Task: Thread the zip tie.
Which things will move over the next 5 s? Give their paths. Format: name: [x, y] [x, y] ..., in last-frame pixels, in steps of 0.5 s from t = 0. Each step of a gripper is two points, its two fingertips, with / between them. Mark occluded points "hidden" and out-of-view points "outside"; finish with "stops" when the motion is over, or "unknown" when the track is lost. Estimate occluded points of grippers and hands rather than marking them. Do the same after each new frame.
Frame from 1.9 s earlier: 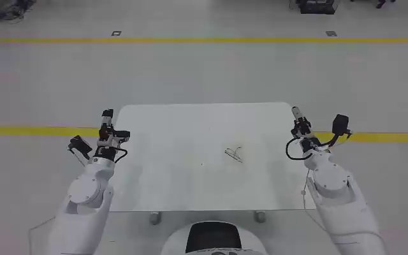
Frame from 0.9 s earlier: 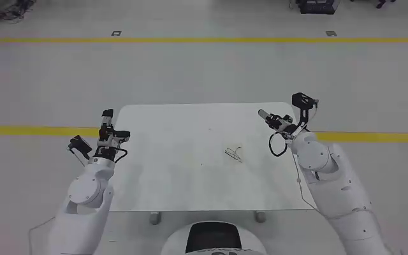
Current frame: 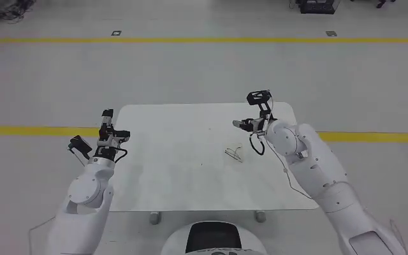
robot's right gripper: [232, 123]/[262, 117] [228, 132]/[257, 126] [228, 137]/[255, 123] [224, 145]/[247, 126] [223, 149]/[246, 132] [224, 157]/[244, 138] [224, 161]/[243, 141] [224, 163]/[242, 143] [222, 163]/[240, 143] [222, 162]/[241, 142] [227, 156]/[237, 146]

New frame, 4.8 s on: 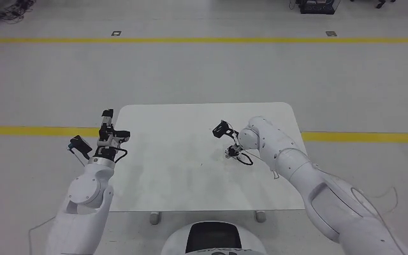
robot's right gripper: [225, 159]/[240, 143] [229, 156]/[237, 149] [230, 155]/[234, 151] [231, 154]/[234, 151] [232, 154]/[236, 150] [232, 155]/[236, 152] [232, 156]/[235, 153] [232, 156]/[236, 153] [231, 155]/[234, 152] [230, 158]/[234, 154] [231, 159]/[234, 155]

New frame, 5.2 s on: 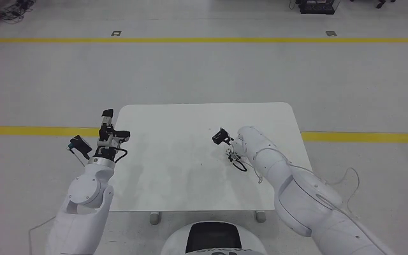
robot's right gripper: [232, 157]/[233, 156] [232, 158]/[234, 156] [233, 157]/[233, 157] [231, 153]/[231, 153] [229, 148]/[229, 148] [228, 144]/[228, 144] [237, 149]/[237, 149] [240, 155]/[240, 155] [240, 155]/[240, 155] [235, 152]/[235, 152] [231, 149]/[231, 149]

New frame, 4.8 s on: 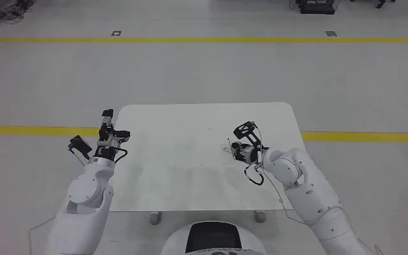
black zip tie: [231, 149] [231, 149] [241, 139] [243, 137] [249, 135] [249, 132] [248, 131] [246, 132] [243, 135] [240, 137] [240, 137]
robot's left gripper: [124, 132]/[108, 110] [124, 132]/[109, 110] [140, 133]/[149, 124] [148, 131]/[172, 135] [161, 132]/[194, 147] [193, 131]/[222, 161] [205, 126]/[229, 160] [215, 129]/[230, 163] [222, 132]/[233, 167] [226, 133]/[233, 168] [228, 130]/[236, 166]
robot's right gripper: [231, 149]/[231, 149] [231, 148]/[231, 148] [240, 139]/[240, 139] [242, 137]/[242, 137] [248, 135]/[248, 135] [248, 131]/[248, 131] [246, 131]/[246, 131] [246, 131]/[246, 131] [243, 133]/[243, 134] [239, 136]/[239, 136] [240, 136]/[240, 136]

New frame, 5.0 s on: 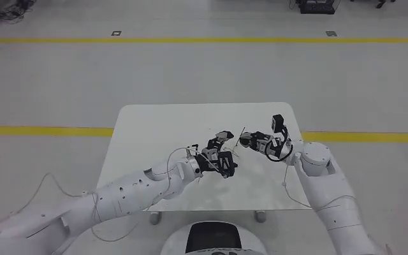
robot's left gripper: [228, 130]/[236, 166] [227, 128]/[233, 163] [228, 126]/[233, 161] [229, 120]/[234, 155] [229, 120]/[234, 155] [232, 128]/[234, 145] [231, 130]/[233, 142] [233, 135]/[234, 140] [234, 136]/[235, 141] stops

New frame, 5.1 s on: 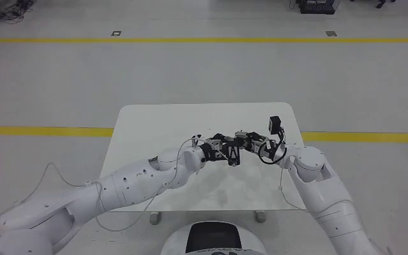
black zip tie: [234, 138] [231, 134] [227, 131] [221, 129] [222, 131] [221, 135] [227, 141] [231, 149] [231, 152] stops
robot's left gripper: [234, 139]/[234, 139] [232, 137]/[232, 137] [227, 133]/[227, 133] [219, 129]/[219, 130] [219, 132]/[219, 132] [216, 133]/[216, 133] [220, 138]/[220, 138] [223, 146]/[223, 146] [224, 149]/[224, 148] [225, 149]/[225, 149] [226, 152]/[226, 152]
robot's right gripper: [235, 133]/[236, 137] [243, 121]/[243, 145] [246, 120]/[246, 144] [247, 126]/[250, 146] [248, 129]/[249, 148] [252, 139]/[250, 153] [257, 140]/[249, 156] [257, 140]/[244, 158] [255, 142]/[242, 158] [249, 151]/[243, 158] [248, 153]/[245, 157]

